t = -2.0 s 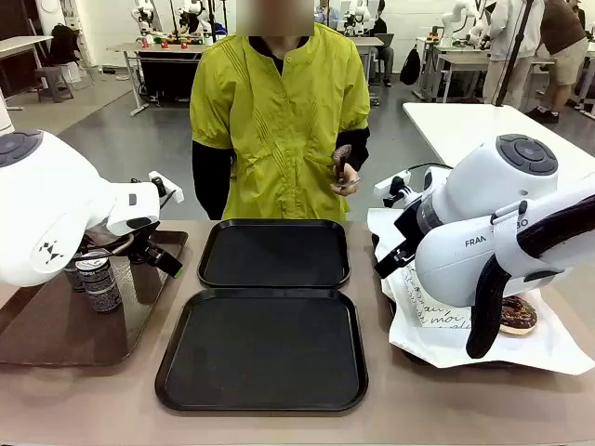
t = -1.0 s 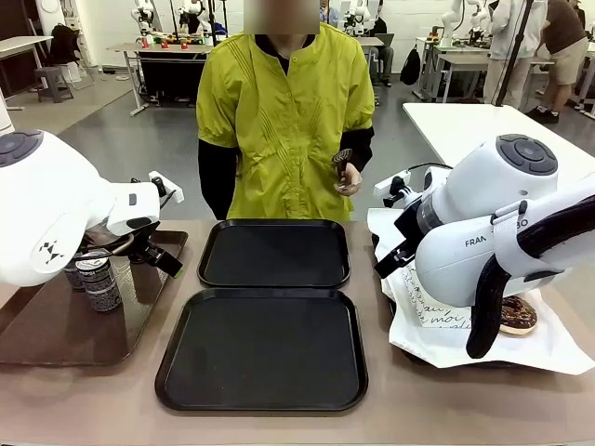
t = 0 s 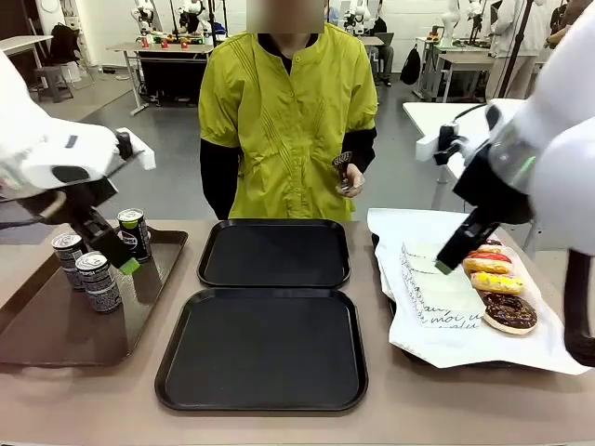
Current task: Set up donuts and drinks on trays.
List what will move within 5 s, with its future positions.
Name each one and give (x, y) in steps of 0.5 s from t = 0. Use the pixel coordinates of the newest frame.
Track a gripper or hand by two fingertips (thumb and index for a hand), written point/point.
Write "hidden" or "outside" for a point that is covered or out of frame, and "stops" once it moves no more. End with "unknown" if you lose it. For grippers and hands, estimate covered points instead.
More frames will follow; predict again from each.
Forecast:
dark striped donut: (479, 249) (479, 249) (479, 249) (479, 249) (479, 249) (479, 249) (476, 248) (475, 217) (465, 170) (425, 157) (365, 169)
printed paper holder: (430, 257) (430, 257) (430, 257) (430, 257) (430, 257) (430, 257) (430, 257) (430, 257) (430, 257) (399, 245) (349, 225)
metal tongs: (345, 173) (343, 175) (350, 180) (371, 192) (456, 189) (514, 193) (513, 202) (491, 193) (466, 173) (432, 166) (392, 168)
hand on the left: outside outside outside outside outside outside outside (251, 181)/(245, 190) (356, 219)/(362, 228) (370, 223)/(379, 233) (325, 204)/(331, 216)
hand on the right: (342, 174)/(343, 187) (341, 175)/(343, 188) (350, 178)/(355, 192) (375, 184)/(386, 200) (460, 174)/(476, 188) (518, 184)/(527, 201) (515, 191)/(523, 207) (496, 179)/(511, 186) (459, 172)/(473, 179) (425, 168)/(436, 175) (394, 167)/(400, 175)
robot's left gripper: (133, 271)/(104, 241) (121, 268)/(91, 237) (103, 229)/(83, 233) (39, 211)/(44, 250) outside outside outside (0, 227)/outside (27, 190)/outside (88, 213)/(38, 224) (115, 225)/(65, 231)
robot's right gripper: (476, 236)/(442, 267) (495, 234)/(460, 266) (501, 234)/(484, 224) (542, 263)/(552, 220) outside outside stops

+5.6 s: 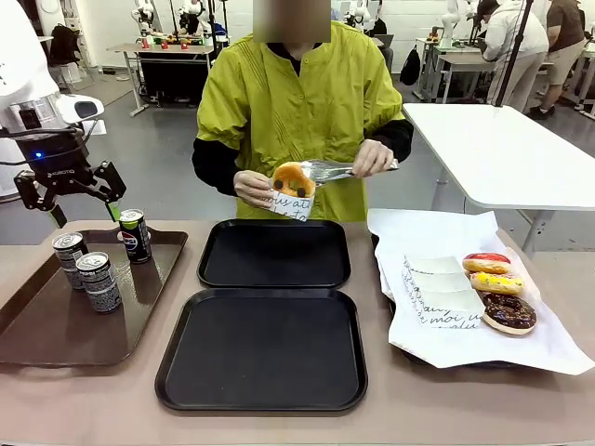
dark striped donut: (293, 183) (283, 193) (280, 245) (314, 340) (320, 359) stops
printed paper holder: (288, 201) (281, 209) (286, 263) (317, 356) (321, 374) stops
metal tongs: (344, 170) (333, 155) (384, 163) (395, 156) (387, 158) (373, 160) (356, 156) (362, 162) (401, 175) (451, 193) (508, 214)
black and green soda can: (99, 282) (99, 282) (99, 282) (99, 282) (99, 282) (99, 282) (100, 282) (96, 277) (72, 247) (63, 236) (63, 238)
hand on the left: (270, 181)/(273, 195) (261, 190)/(263, 200) (258, 239)/(261, 263) (289, 327)/(291, 357) (266, 273)/(265, 292) (238, 201)/(232, 208) outside outside outside outside (239, 193)/(233, 204)
hand on the right: (356, 165)/(356, 175) (350, 153)/(355, 170) (375, 164)/(387, 177) (382, 158)/(389, 170) (373, 161)/(378, 172) (361, 163)/(364, 175) (348, 157)/(353, 172) (353, 162)/(362, 175) (403, 170)/(416, 184) (456, 184)/(470, 199) (511, 202)/(525, 220)
robot's left gripper: (115, 221)/(65, 226) (102, 229)/(49, 232) (111, 246)/(60, 250) (122, 261)/(73, 263) (123, 268)/(76, 270) (123, 277)/(77, 279) (107, 284)/(99, 285) (114, 283)/(90, 283) (99, 245)/(66, 244) (81, 238)/(44, 237) (84, 240)/(48, 239)

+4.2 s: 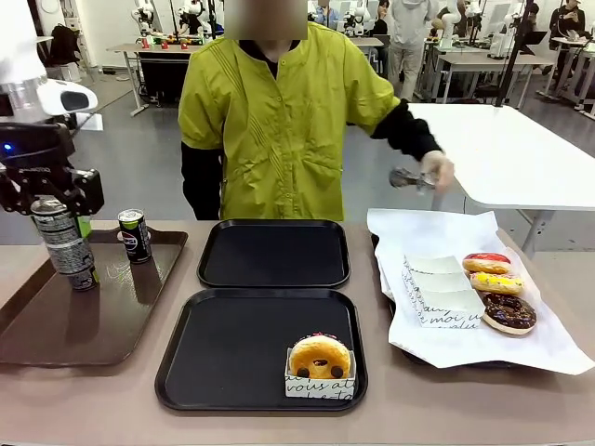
red iced donut: (487, 265) (487, 265) (487, 263) (485, 247) (478, 219) (475, 209) (401, 182) (330, 171) (292, 193) (299, 251) (321, 304)
printed paper holder: (434, 273) (434, 273) (434, 273) (434, 273) (434, 273) (427, 271) (364, 237) (310, 214) (288, 217) (303, 267) (324, 319)
metal tongs: (416, 180) (474, 201) (519, 215) (509, 199) (496, 184) (491, 177) (429, 163) (371, 156) (340, 165) (360, 144) (393, 118)
black and green soda can: (62, 235) (63, 237) (76, 237) (153, 237) (131, 254) (55, 277) (42, 282) (69, 280) (130, 276) (139, 278) (63, 283)
hand on the left: outside outside (250, 201)/(247, 213) (324, 240)/(329, 253) (396, 248)/(404, 262) (409, 253)/(411, 270) (345, 223)/(349, 238) (289, 198)/(293, 212) (268, 195)/(268, 214) (280, 243)/(282, 266) (299, 295)/(304, 321)
hand on the right: (423, 174)/(438, 187) (478, 191)/(492, 207) (521, 202)/(534, 220) (510, 186)/(525, 197) (493, 169)/(509, 176) (489, 164)/(505, 169) (437, 153)/(450, 162) (387, 148)/(394, 161) (357, 156)/(360, 167) (364, 143)/(369, 153) (384, 126)/(391, 135)
robot's left gripper: (83, 237)/(47, 235) (84, 240)/(48, 238) (85, 240)/(49, 239) (170, 239)/(141, 230) (172, 258)/(150, 246) (54, 285)/(31, 271) (54, 284)/(31, 269) (83, 287)/(62, 272) (129, 279)/(109, 263) (210, 282)/(193, 267) (54, 291)/(50, 269)

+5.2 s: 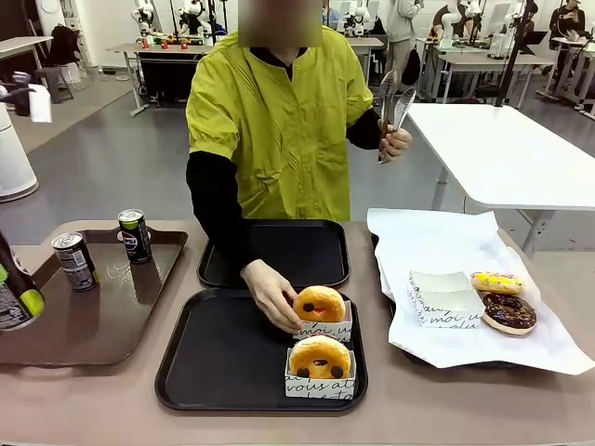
yellow iced donut: (496, 283) (496, 283) (496, 283) (496, 283) (496, 283) (496, 283) (497, 283) (497, 281) (494, 269) (476, 219) (455, 173)
metal tongs: (393, 118) (386, 122) (373, 127) (369, 136) (406, 159) (474, 185) (516, 206) (525, 224) (525, 225) (489, 197) (445, 182)
black and green soda can: (3, 284) (13, 277) (83, 282) (156, 289) (185, 293) (197, 296) (203, 301) (215, 309) (222, 313) stops
hand on the left: (297, 298)/(301, 324) (242, 206)/(237, 216) outside outside outside outside outside outside outside outside outside
hand on the right: (383, 125)/(391, 135) (373, 132)/(381, 139) (361, 135)/(369, 144) (360, 141)/(369, 153) (404, 160)/(417, 174) (478, 176)/(493, 190) (519, 193)/(534, 207) (525, 210)/(538, 228) (522, 212)/(537, 228) (486, 189)/(502, 195) (432, 178)/(445, 183)
robot's left gripper: outside (20, 286)/(13, 265) (55, 288)/(47, 266) (175, 302)/(160, 282) (209, 307)/(191, 289) (211, 303)/(187, 289) (214, 312)/(190, 299) (234, 313)/(210, 302) (244, 318)/(212, 304) (248, 314)/(210, 297) (238, 301)/(195, 285)

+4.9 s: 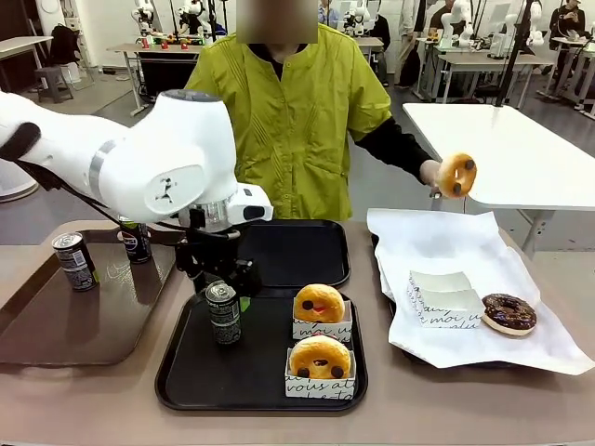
yellow iced donut: (456, 176) (449, 162) (446, 155) (442, 155) (402, 148) (358, 152) (309, 174) (268, 192) (265, 189) (266, 202) (304, 253)
printed paper holder: (441, 289) (441, 289) (438, 287) (419, 275) (348, 234) (299, 209) (283, 208) (270, 206) (268, 200) (272, 214) (309, 262)
metal tongs: (446, 184) (439, 176) (435, 172) (431, 171) (404, 164) (373, 163) (338, 172) (315, 175) (339, 151) (357, 154) (364, 151)
hand on the left: outside outside (397, 252)/(405, 268) (403, 257)/(401, 276) (329, 218)/(330, 233) (280, 193)/(281, 206) (265, 188)/(265, 202) (252, 185)/(252, 199) (249, 183)/(248, 195) (251, 195)/(251, 209) (285, 243)/(290, 261)
hand on the right: (433, 178)/(446, 184) (427, 176)/(439, 181) (424, 175)/(436, 180) (421, 175)/(433, 179) (403, 165)/(408, 173) (379, 160)/(380, 171) (347, 163)/(347, 174) (324, 165)/(323, 177) (335, 164)/(334, 173) (345, 169)/(350, 173) (351, 166)/(359, 169)
robot's left gripper: (242, 308)/(202, 291) (203, 269)/(154, 254) (213, 277)/(165, 262) (195, 265)/(148, 253) (90, 221)/(37, 218) (61, 219)/(6, 218) (61, 219)/(6, 218) (72, 222)/(22, 219) (76, 235)/(28, 234) (85, 245)/(39, 244) (91, 253)/(46, 253)

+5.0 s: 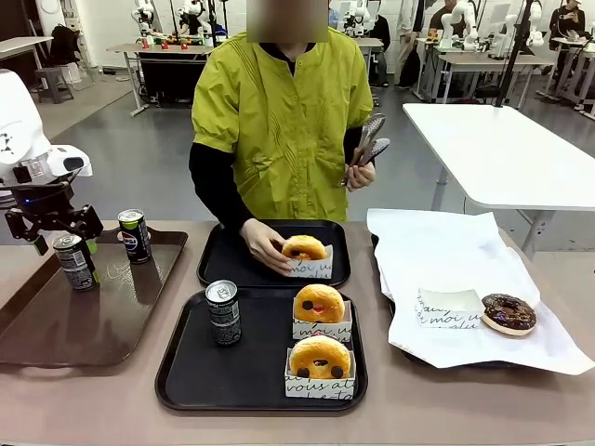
chocolate sprinkle donut: (509, 314) (509, 314) (509, 314) (509, 314) (509, 314) (509, 314) (509, 314) (509, 313) (513, 308) (497, 264) (467, 199)
metal tongs: (364, 151) (363, 153) (360, 161) (350, 164) (351, 175) (379, 188) (430, 211) (493, 258) (501, 262) (486, 234) (457, 189)
black and green soda can: (75, 262) (75, 262) (75, 262) (76, 262) (76, 262) (64, 242) (46, 214) (42, 205) (76, 203) (137, 192) (147, 194)
hand on the left: (285, 243)/(290, 261) (290, 248)/(290, 266) (239, 218)/(230, 224) outside outside outside (223, 219)/(217, 224) (233, 217)/(225, 222) (240, 209)/(232, 215) (278, 207)/(275, 215) (366, 239)/(373, 252)
hand on the right: (351, 166)/(359, 169) (351, 168)/(357, 172) (351, 161)/(351, 177) (339, 164)/(339, 179) (337, 170)/(337, 185) (359, 178)/(368, 192) (404, 194)/(423, 206) (468, 235)/(480, 243) (478, 246)/(494, 249) (468, 222)/(486, 224) (443, 182)/(460, 183)
robot's left gripper: (91, 253)/(46, 253) (98, 259)/(54, 259) (101, 261)/(58, 261) (83, 266)/(79, 266) (81, 264)/(81, 264) (89, 257)/(61, 257) (69, 215)/(36, 213) (62, 210)/(26, 207) (73, 213)/(39, 209) (156, 194)/(129, 187) (195, 196)/(171, 191)

